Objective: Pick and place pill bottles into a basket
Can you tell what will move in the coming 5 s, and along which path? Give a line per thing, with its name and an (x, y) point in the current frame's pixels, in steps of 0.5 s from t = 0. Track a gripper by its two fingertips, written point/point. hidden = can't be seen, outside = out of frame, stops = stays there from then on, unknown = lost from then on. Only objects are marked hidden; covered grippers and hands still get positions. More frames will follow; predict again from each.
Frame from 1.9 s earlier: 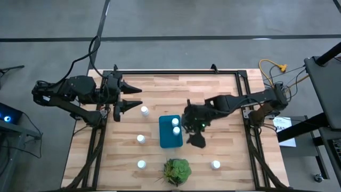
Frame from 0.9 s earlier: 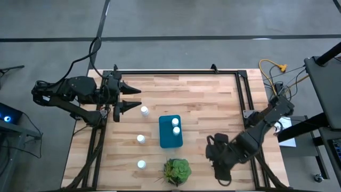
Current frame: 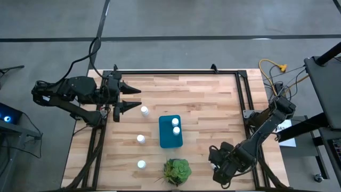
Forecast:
white pill bottle: (215, 165) (215, 165) (215, 165) (214, 165) (210, 163) (202, 150) (197, 133) (190, 135) (184, 136) (179, 138) (179, 138)
robot's right gripper: (214, 170)/(216, 161) (215, 169)/(217, 160) (213, 170)/(216, 162) (213, 170)/(215, 163) (209, 167)/(211, 162) (201, 154)/(203, 149) (197, 135)/(199, 130) (190, 130)/(191, 124) (183, 137)/(183, 131) (180, 139)/(180, 133) (179, 137)/(179, 132)

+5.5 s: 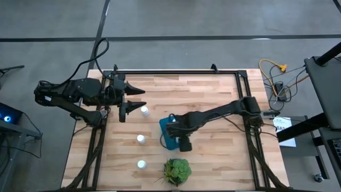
robot's left gripper: (145, 92)/(147, 102) (145, 92)/(146, 102) (145, 92)/(146, 102) (145, 92)/(146, 102) (145, 92)/(146, 102) (145, 93)/(146, 102) (143, 101)/(141, 111) (137, 105)/(136, 115) (134, 105)/(133, 115) (132, 102)/(131, 112) (135, 103)/(133, 116)
robot's right gripper: (180, 140)/(179, 135) (178, 141)/(176, 135) (182, 140)/(181, 135) (182, 141)/(181, 134) (183, 141)/(181, 134) (183, 138)/(182, 131) (181, 125)/(182, 117) (181, 109)/(185, 102) (185, 100)/(189, 94) (191, 92)/(196, 86) (191, 92)/(196, 86)

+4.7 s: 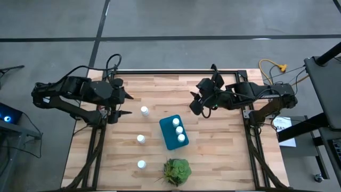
white pill bottle: (145, 111) (145, 111) (145, 111) (145, 111) (145, 111) (145, 111) (145, 111) (147, 109) (148, 108) (151, 110) (157, 115)
robot's left gripper: (133, 99)/(132, 112) (133, 106)/(131, 118) (138, 106)/(137, 117) (143, 103)/(142, 113) (145, 104)/(144, 114) (145, 105)/(145, 114) (144, 107)/(145, 111) (144, 107)/(145, 111) (146, 102)/(147, 106) (148, 106)/(149, 110) (156, 113)/(157, 117)
robot's right gripper: (191, 92)/(196, 86) (191, 92)/(196, 86) (191, 92)/(196, 86) (191, 92)/(196, 87) (191, 92)/(196, 87) (191, 92)/(195, 87) (191, 91)/(195, 87) (191, 91)/(195, 87) (192, 88)/(196, 84) (194, 78)/(198, 75) (195, 76)/(200, 73)

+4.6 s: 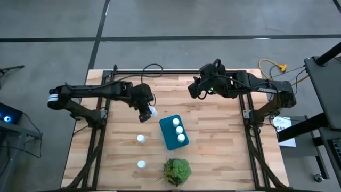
white pill bottle: (152, 111) (158, 116) (163, 120) (166, 122) (166, 127) (166, 127) hidden hidden hidden hidden (164, 128)
robot's left gripper: (150, 108)/(151, 112) (157, 113)/(158, 118) (159, 117)/(160, 121) (163, 119)/(164, 124) (163, 124)/(164, 129) (163, 123)/(165, 128) (164, 124)/(165, 129) (166, 122)/(167, 126) (163, 123)/(164, 128) (162, 122)/(165, 130) (164, 119)/(166, 128)
robot's right gripper: (194, 77)/(198, 74) (196, 75)/(201, 72) (203, 71)/(207, 68) (200, 73)/(204, 70) stops

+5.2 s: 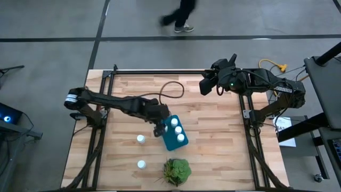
robot's left gripper: (163, 116)/(166, 125) (153, 108)/(154, 118) (142, 113)/(139, 125) (138, 125)/(133, 136) (139, 130)/(134, 140) (142, 133)/(138, 143) (142, 132)/(139, 142) (141, 133)/(138, 142) (142, 134)/(139, 143) (142, 135)/(140, 143) (143, 136)/(141, 141)

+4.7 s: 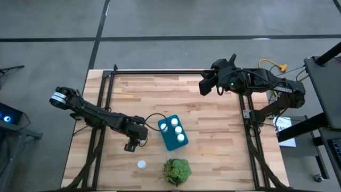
white pill bottle: (142, 140) (142, 139) (142, 138) (149, 136) (156, 135) (163, 133) (168, 134) stops
robot's left gripper: (142, 135)/(140, 142) (143, 136)/(142, 141) (141, 133)/(140, 138) (147, 127)/(147, 132) (156, 127)/(156, 132) (162, 128)/(162, 133) (168, 129)/(168, 134) (171, 129)/(171, 134) (167, 128)/(168, 133) (169, 129)/(170, 134) (166, 129)/(167, 135)

